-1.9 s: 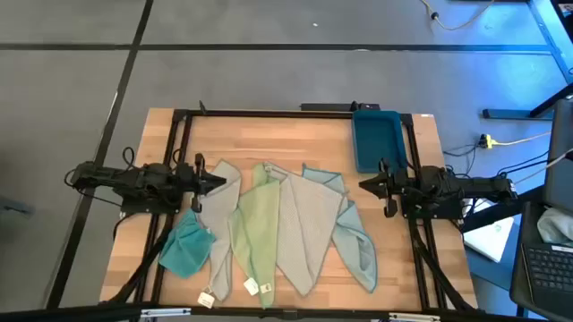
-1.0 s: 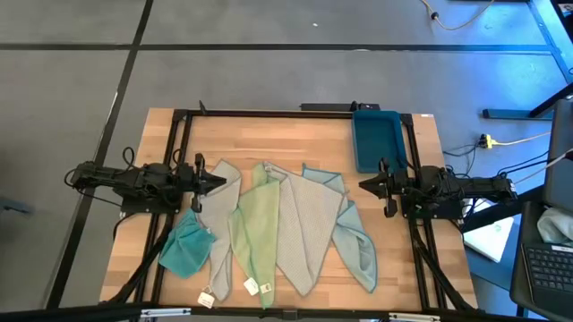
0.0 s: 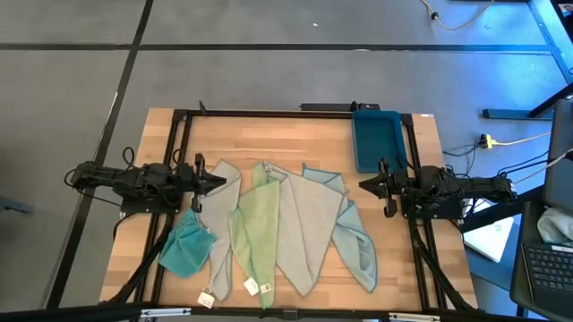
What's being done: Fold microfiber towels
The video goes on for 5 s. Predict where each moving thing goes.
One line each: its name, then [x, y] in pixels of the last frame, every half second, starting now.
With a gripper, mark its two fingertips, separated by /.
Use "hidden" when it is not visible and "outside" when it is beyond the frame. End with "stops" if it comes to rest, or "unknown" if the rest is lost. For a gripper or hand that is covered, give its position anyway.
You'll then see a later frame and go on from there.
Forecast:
robot's left gripper: [227, 181]/[227, 182] [227, 181]/[227, 182] [226, 169]/[226, 170] [225, 170]/[225, 171] [218, 155]/[218, 156] [249, 160]/[249, 161] [273, 166]/[274, 172] [312, 174]/[310, 181] [327, 185]/[325, 192] [323, 181]/[322, 188] [320, 183]/[319, 190]
robot's right gripper: [359, 186]/[359, 184] [359, 186]/[359, 184] [359, 185]/[359, 184] [360, 184]/[360, 182] [356, 189]/[356, 187] [357, 170]/[358, 168] [355, 174]/[358, 166] [354, 175]/[358, 164] stops

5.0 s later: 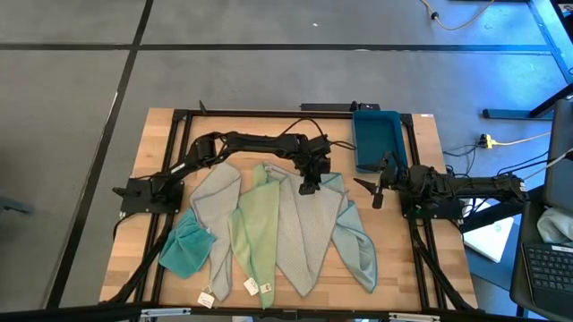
green towel: [256, 232] [256, 232] [256, 232] [256, 232] [258, 229] [263, 222] [266, 218] [266, 216] [265, 202] [262, 182] [262, 182]
grey waffle towel: [303, 222] [303, 224] [305, 216] [302, 216] [296, 208] [287, 189] [278, 177] [261, 170] [241, 159] [226, 145] [228, 148]
light blue towel: [347, 224] [348, 227] [347, 220] [343, 215] [330, 200] [307, 169] [291, 153] [273, 148] [245, 137] [218, 126] [227, 133]
robot's left gripper: [320, 183]/[319, 190] [318, 191]/[317, 193] [324, 174]/[324, 174] [316, 171]/[316, 171] [307, 174]/[307, 174] [278, 134]/[278, 134] [264, 118]/[264, 118] [228, 115]/[228, 115] [212, 99]/[212, 99] [201, 89]/[201, 89] [206, 97]/[206, 97]
robot's right gripper: [354, 179]/[356, 167] [354, 178]/[357, 166] [354, 178]/[357, 166] [354, 178]/[357, 166] [354, 178]/[357, 166] [354, 179]/[356, 167] [353, 179]/[356, 168] [353, 180]/[356, 169] [353, 180]/[356, 168] [352, 188]/[352, 176] [326, 184]/[326, 174]

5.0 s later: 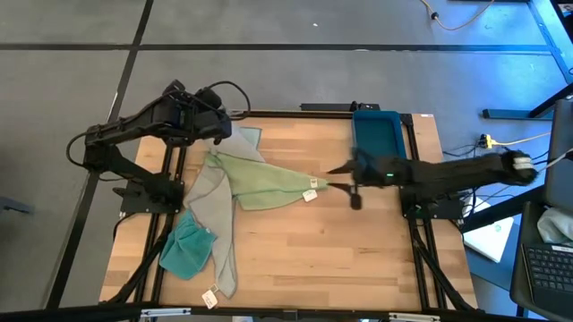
green towel: [262, 182] [262, 182] [278, 192] [313, 216] [328, 225] [329, 226] [329, 226] [328, 226] stops
grey waffle towel: [228, 148] [230, 150] [239, 159] [250, 168] [247, 165] [240, 164] [235, 164] stops
grey towel with tag: [214, 219] [214, 219] [217, 222] [229, 233] stops
robot's left gripper: [206, 97]/[206, 97] [211, 103]/[211, 103] [215, 118]/[215, 118] [214, 121]/[214, 121] [204, 117]/[204, 117] [202, 110]/[204, 113] [206, 125]/[211, 134] [210, 149]/[216, 162] [240, 205]/[241, 217] [225, 206]/[227, 219] [210, 182]/[212, 195]
robot's right gripper: [326, 184]/[326, 174] [283, 194]/[283, 187] [301, 205]/[300, 205] [340, 233]/[340, 233] [355, 236]/[355, 236] [355, 236]/[354, 236] [353, 237]/[353, 236] [350, 237]/[349, 237] stops

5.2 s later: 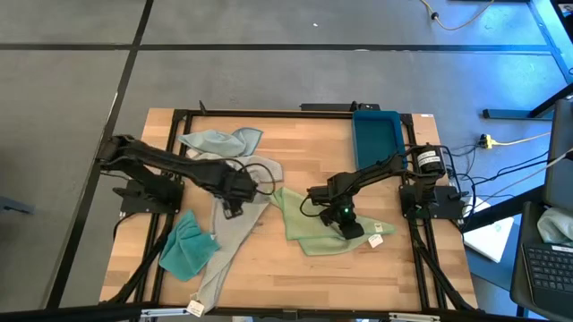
green towel: [324, 226] [324, 226] [323, 226] [320, 226] [313, 223] [304, 218] [297, 215] [297, 215] [299, 214] [302, 213] [299, 209]
grey waffle towel: [235, 167] [235, 167] [233, 165] [225, 162] stops
grey towel with tag: [232, 235] [230, 235] [221, 217] [214, 208] stops
robot's left gripper: [230, 187]/[235, 200] [241, 208]/[243, 220] [217, 173]/[220, 185] [206, 168]/[209, 180] [236, 175]/[240, 188] [268, 218]/[266, 232] [271, 222]/[269, 236] [271, 217]/[270, 223] [271, 208]/[271, 209] [275, 184]/[275, 184] [285, 157]/[285, 157]
robot's right gripper: [347, 239]/[347, 238] [347, 239]/[346, 238] [345, 239]/[345, 238] [345, 239]/[345, 238] [332, 236]/[331, 236] [323, 227]/[323, 226] [324, 223]/[324, 222] [324, 223]/[324, 222] [324, 223]/[324, 222] [324, 225]/[320, 218] [335, 205]/[333, 191]

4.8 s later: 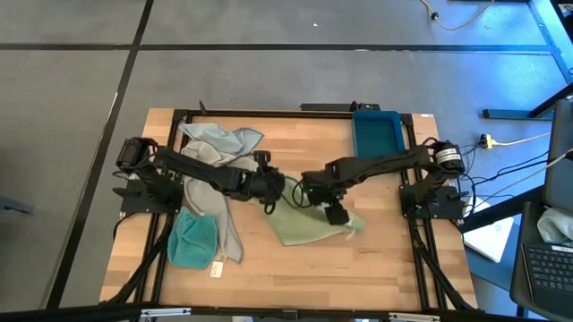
green towel: [303, 212] [295, 204] [297, 199] [299, 197] [300, 197] [300, 197] [300, 197] [300, 197] [299, 200] stops
robot's left gripper: [278, 169]/[278, 169] [285, 150]/[285, 150] [284, 136]/[286, 142] [294, 148]/[295, 154] [290, 227]/[286, 233] [281, 240]/[275, 246] [288, 230]/[282, 236] [292, 233]/[288, 238] [295, 243]/[295, 243] [297, 229]/[297, 229] [296, 242]/[296, 244]
robot's right gripper: [329, 212]/[325, 200] [335, 209]/[333, 195] [334, 223]/[331, 209] [343, 232]/[340, 218] [348, 231]/[346, 217] [348, 240]/[348, 226] [348, 242]/[350, 227] [350, 240]/[352, 225] [352, 241]/[353, 226] [345, 249]/[345, 234] [336, 261]/[335, 247]

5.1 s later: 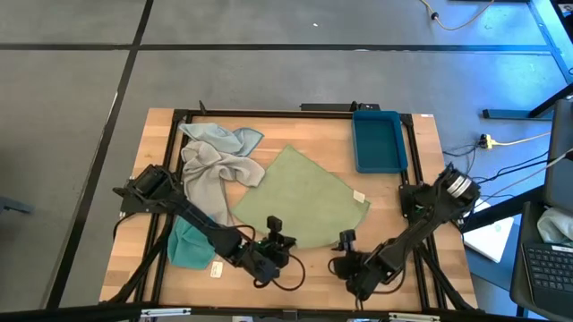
green towel: [298, 203] [298, 203] [298, 203] [298, 203] [298, 203] [303, 214] [304, 219] [305, 212] [303, 209] [301, 216] [301, 217]
robot's left gripper: [296, 239]/[296, 240] [298, 222]/[298, 223] [291, 201]/[291, 203] [291, 204]/[291, 206] [291, 204]/[291, 206] [290, 204]/[291, 206] [290, 202]/[290, 203] [293, 197]/[293, 198] [291, 184]/[291, 185] [289, 192]/[289, 193] [301, 231]/[301, 232]
robot's right gripper: [334, 263]/[332, 249] [316, 255]/[315, 243] [313, 241]/[312, 231] [310, 231]/[310, 222] [310, 232]/[310, 231] [309, 246]/[309, 244] [313, 259]/[312, 255] [313, 260]/[312, 256] [317, 268]/[315, 264] [318, 270]/[315, 266] [340, 241]/[340, 236]

